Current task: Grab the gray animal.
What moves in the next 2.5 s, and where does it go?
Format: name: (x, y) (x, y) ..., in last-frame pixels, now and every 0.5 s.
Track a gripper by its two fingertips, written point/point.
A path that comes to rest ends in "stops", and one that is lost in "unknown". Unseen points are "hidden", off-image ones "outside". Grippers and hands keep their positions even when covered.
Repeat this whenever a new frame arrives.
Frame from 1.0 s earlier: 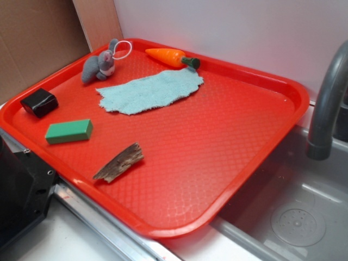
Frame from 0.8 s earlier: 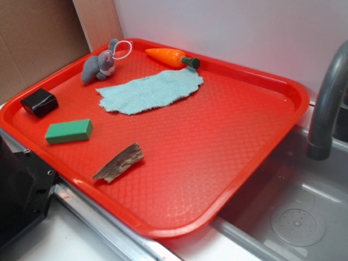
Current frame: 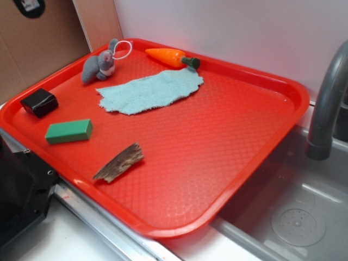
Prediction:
robot's right gripper: outside/(41, 13) (61, 15)/(68, 32) (82, 36)/(88, 54) (95, 61)/(99, 80) (101, 64)/(104, 79) (98, 61)/(105, 75)

